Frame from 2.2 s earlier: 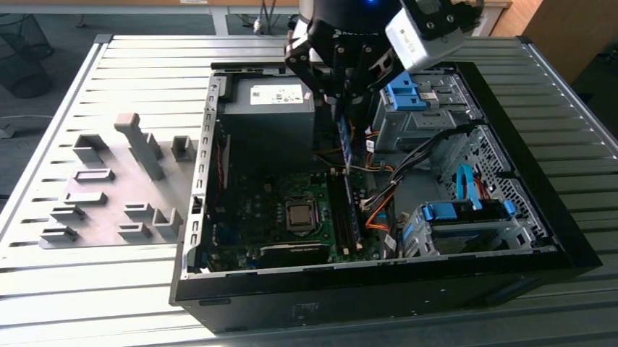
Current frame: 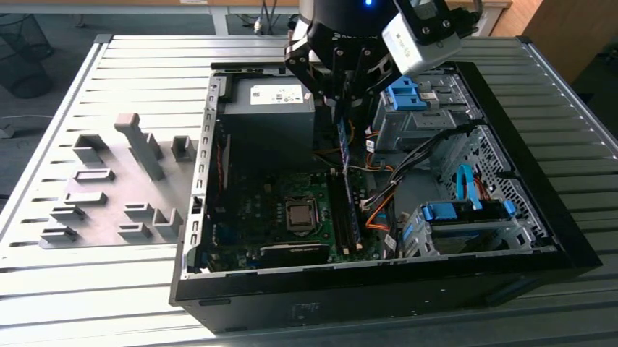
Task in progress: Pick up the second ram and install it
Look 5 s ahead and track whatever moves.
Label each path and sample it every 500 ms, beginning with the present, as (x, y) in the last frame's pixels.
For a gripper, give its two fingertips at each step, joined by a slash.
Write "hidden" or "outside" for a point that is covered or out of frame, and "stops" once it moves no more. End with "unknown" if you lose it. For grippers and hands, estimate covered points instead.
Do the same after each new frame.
blue RAM stick: (342, 134) (341, 136) (341, 140) (341, 146) (340, 152) (339, 157) (339, 160) stops
gripper: (341, 126)/(337, 126) (340, 127)/(337, 127) (340, 131)/(337, 131) (339, 135)/(336, 135) (338, 140)/(335, 140) (337, 144)/(334, 145) (336, 147)/(333, 147) stops

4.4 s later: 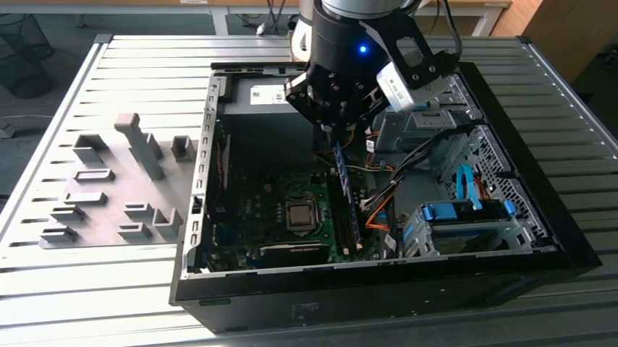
blue RAM stick: (339, 161) (339, 164) (340, 168) (340, 171) (340, 176) (340, 180) (340, 183) (340, 186) (339, 189) stops
gripper: (336, 147)/(333, 147) (338, 149)/(335, 149) (338, 153)/(335, 154) (337, 158)/(334, 158) (336, 162)/(334, 163) (336, 167)/(333, 167) (337, 171)/(335, 171) (338, 174)/(335, 175) (337, 178)/(335, 178) stops

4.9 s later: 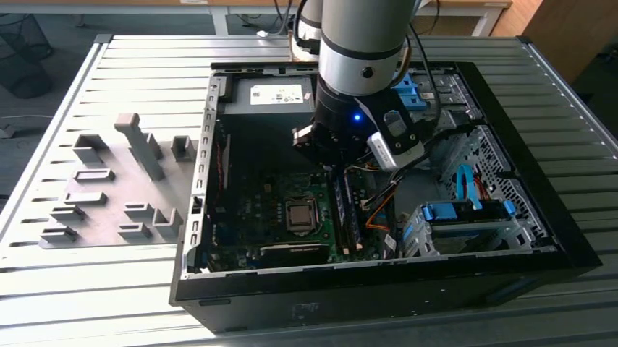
blue RAM stick: (339, 192) (339, 192) (339, 193) (339, 195) (339, 197) (340, 200) (340, 200) (340, 201) stops
gripper: (337, 181)/(334, 181) (337, 181)/(334, 181) (337, 182)/(335, 182) (338, 185)/(335, 185) (338, 188)/(336, 188) (339, 191)/(337, 191) (339, 193)/(337, 193) (339, 193)/(337, 193) (339, 193)/(337, 194) (339, 196)/(337, 196) (342, 197)/(340, 197)

